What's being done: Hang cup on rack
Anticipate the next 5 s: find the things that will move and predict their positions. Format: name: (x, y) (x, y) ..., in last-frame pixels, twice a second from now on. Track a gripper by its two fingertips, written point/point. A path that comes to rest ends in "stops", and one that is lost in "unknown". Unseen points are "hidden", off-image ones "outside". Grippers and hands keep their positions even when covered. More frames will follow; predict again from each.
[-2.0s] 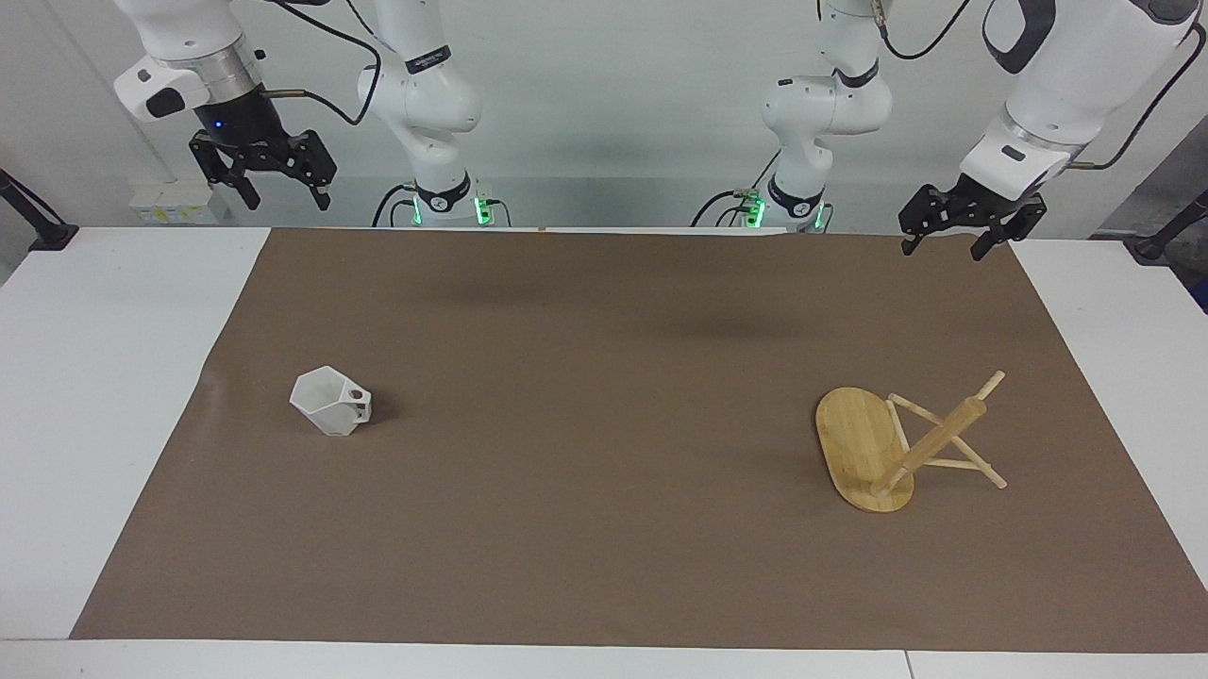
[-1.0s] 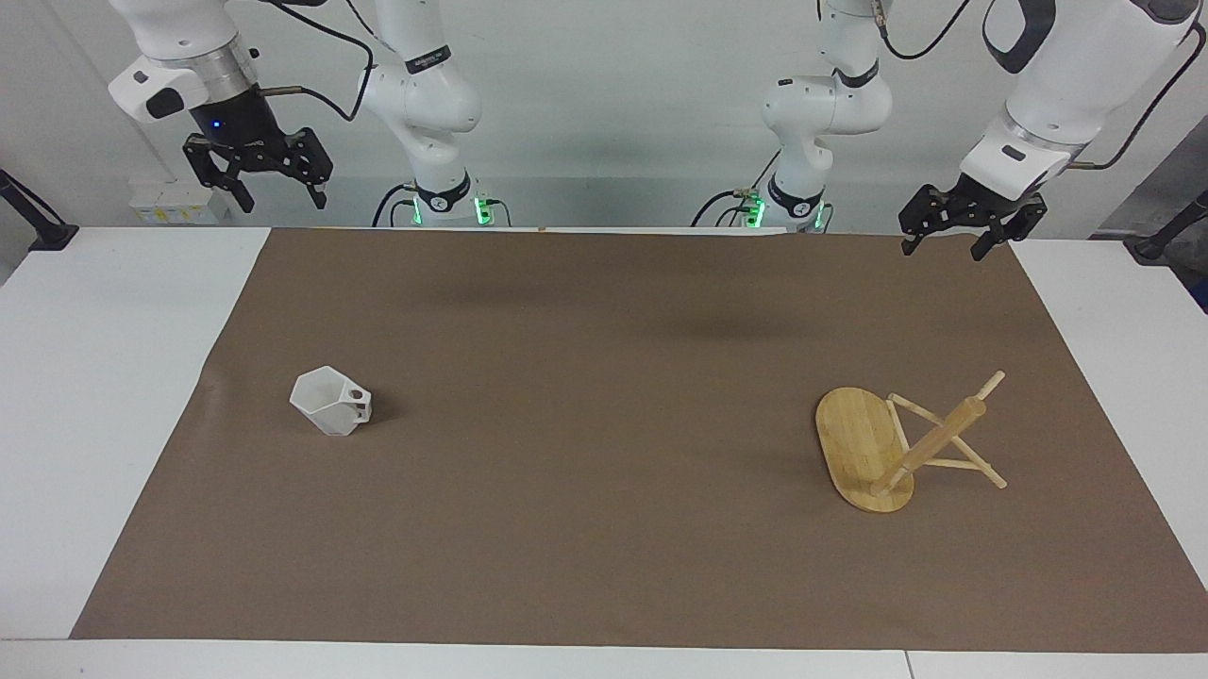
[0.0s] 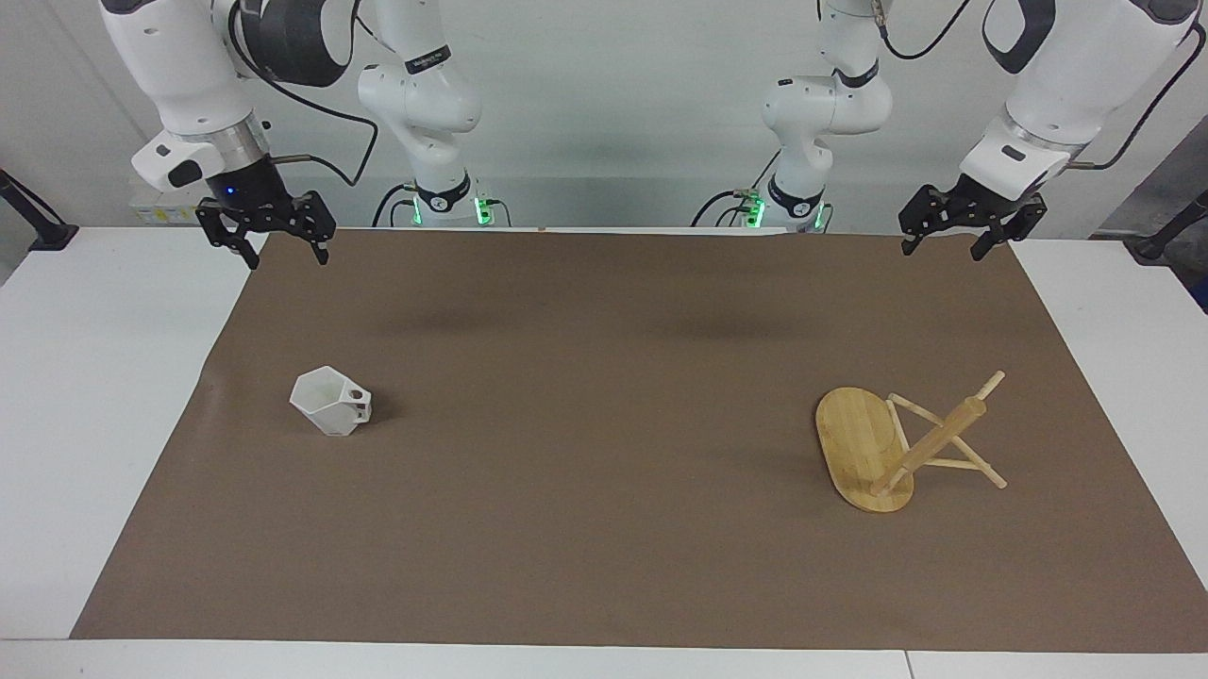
white faceted cup: (330, 400) (330, 400) (330, 400) (330, 400) (330, 400) (330, 400) (333, 400) (323, 381) (295, 305) (306, 224) (404, 205)
robot's left gripper: (911, 252)/(975, 256) (911, 252)/(975, 256) (911, 252)/(975, 256) (910, 252)/(975, 256) (910, 252)/(975, 256) (910, 252)/(975, 256) (910, 252)/(975, 256) (910, 252)/(975, 256) (910, 252)/(975, 256) (910, 252)/(974, 256) (891, 263)/(956, 278)
robot's right gripper: (258, 266)/(323, 261) (272, 334)/(332, 329) (279, 372)/(336, 368) (270, 383)/(325, 380) (274, 396)/(326, 396) (289, 399)/(320, 400) (306, 400)/(308, 400) (303, 387)/(305, 387) (248, 310)/(251, 310) (265, 223)/(267, 223) (366, 210)/(368, 209)

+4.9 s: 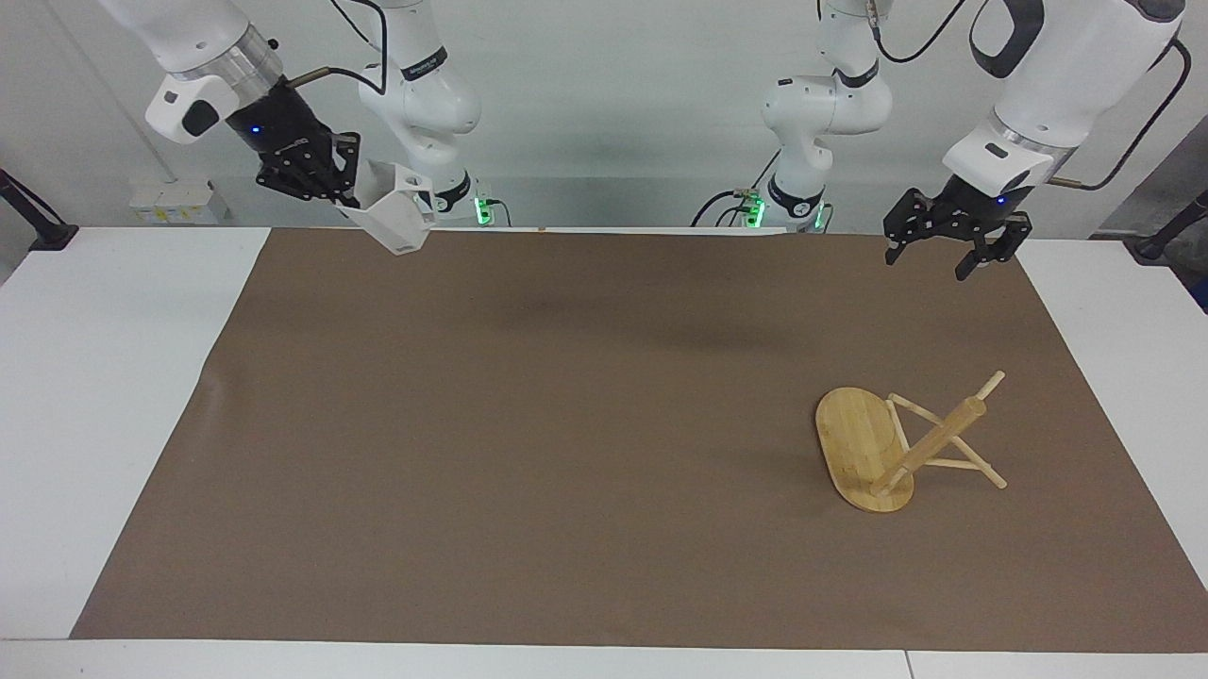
white faceted cup: (389, 208) (499, 190) (593, 196) (678, 212) (707, 219) (705, 221) (702, 223) (698, 225) (695, 231) (701, 234) (704, 236)
robot's left gripper: (896, 261)/(961, 273) (860, 261)/(919, 295) (815, 242)/(859, 289) (760, 217)/(788, 268) (742, 206)/(762, 259) (716, 217)/(735, 270) (708, 226)/(722, 267) (708, 226)/(722, 266) (706, 230)/(721, 268) (711, 233)/(729, 271) (713, 234)/(732, 272)
robot's right gripper: (348, 212)/(351, 211) (464, 199)/(465, 198) (567, 212)/(569, 210) (647, 229)/(649, 228) (674, 229)/(676, 228) (673, 230)/(675, 229) (668, 234)/(670, 234) (669, 234)/(670, 233) (660, 236)/(683, 225) (640, 239)/(687, 215) (598, 248)/(643, 224)

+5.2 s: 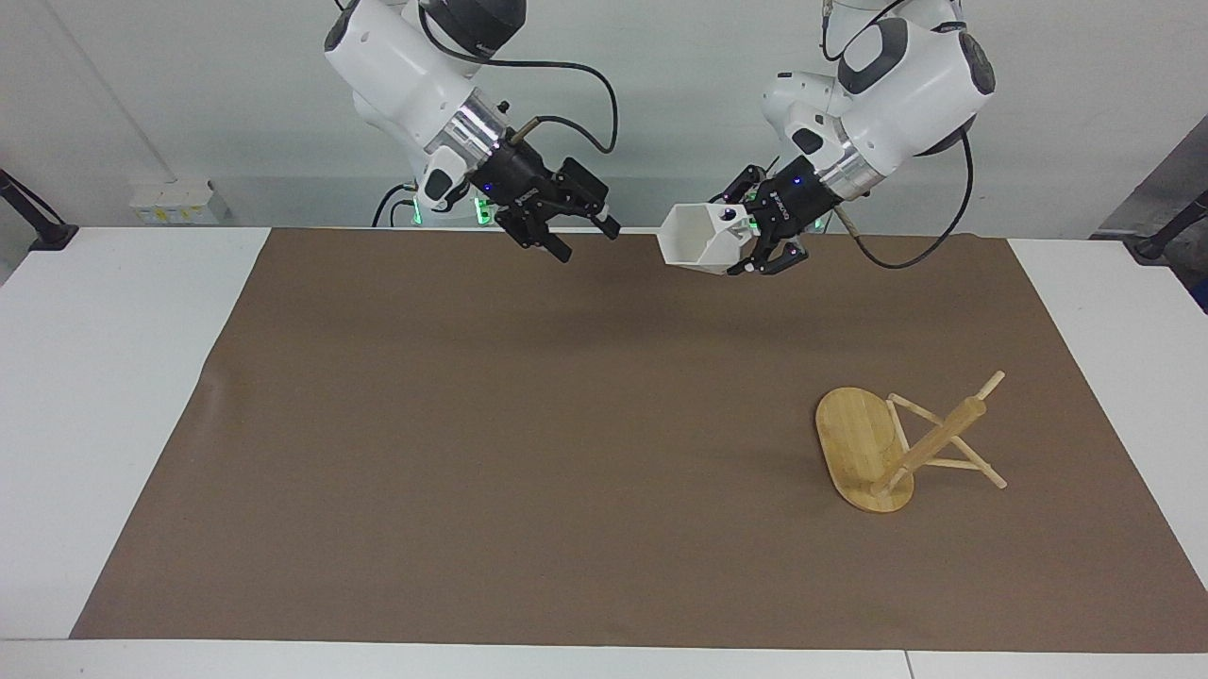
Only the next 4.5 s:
white faceted cup: (704, 236) (722, 262) (765, 306) (797, 357) (831, 389) (863, 415) (875, 422) (884, 425) (900, 445) (900, 439)
robot's left gripper: (714, 235)/(732, 272) (720, 248)/(746, 284) (749, 282)/(786, 307) (767, 327)/(806, 345) (812, 367)/(852, 380) (832, 384)/(872, 395) (839, 392)/(878, 402) (844, 396)/(881, 401) (851, 377)/(903, 384) (883, 324)/(941, 333)
robot's right gripper: (571, 257)/(616, 235) (452, 297)/(505, 288) (312, 289)/(366, 296) (261, 273)/(327, 282) (249, 247)/(320, 252) (235, 232)/(309, 233) stops

